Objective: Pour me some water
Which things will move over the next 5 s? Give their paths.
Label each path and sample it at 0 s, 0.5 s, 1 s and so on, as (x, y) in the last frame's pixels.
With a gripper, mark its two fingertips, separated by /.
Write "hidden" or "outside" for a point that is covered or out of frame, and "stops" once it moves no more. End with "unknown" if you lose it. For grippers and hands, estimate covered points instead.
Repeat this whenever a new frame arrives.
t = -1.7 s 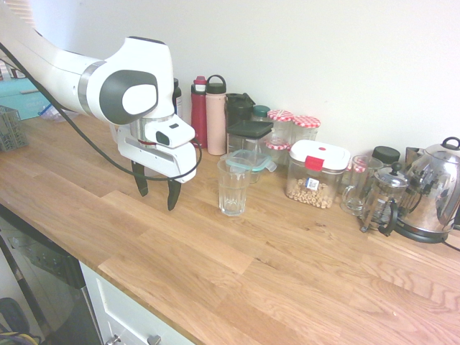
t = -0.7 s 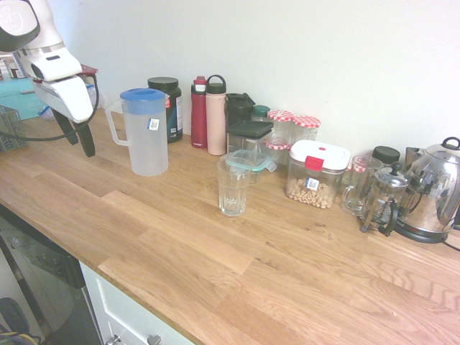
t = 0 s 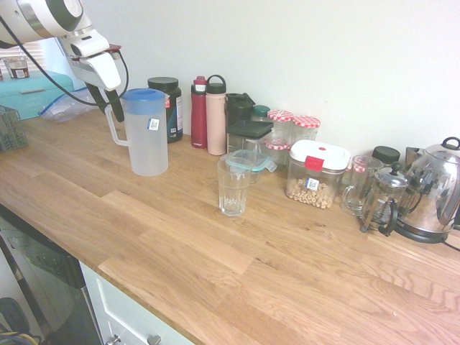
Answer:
translucent pitcher with blue lid: (143, 132) (143, 132) (143, 132) (143, 132) (143, 131) (142, 130) (134, 135) (119, 145) (104, 155) (158, 176) (232, 190)
gripper: (122, 115)/(108, 108) (120, 114)/(108, 108) (127, 114)/(116, 108) (123, 116)/(113, 111) (123, 115)/(118, 112) (123, 116)/(122, 115) (115, 115)/(114, 114) (75, 119)/(73, 118) (90, 135)/(86, 134) (160, 160)/(156, 159) (259, 178)/(255, 178)

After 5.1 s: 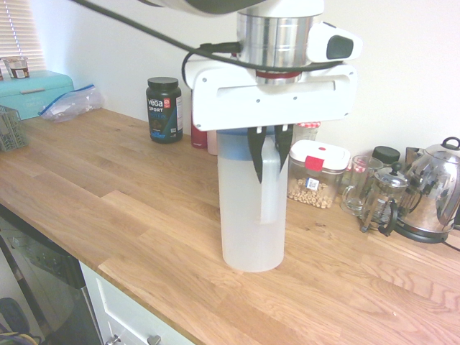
translucent pitcher with blue lid: (253, 193) (264, 195) (275, 196) (279, 192) (274, 185) (253, 182) (232, 179) (205, 175) (148, 154) (131, 138) (135, 139)
gripper: (269, 170)/(265, 171) (277, 147)/(274, 148) (284, 150)/(281, 151) (284, 145)/(281, 146) (279, 139)/(276, 140) (260, 127)/(257, 127) (252, 147)/(248, 147) (198, 157)/(194, 156) (126, 141)/(124, 141) (112, 126)/(110, 125) (112, 122)/(110, 121)

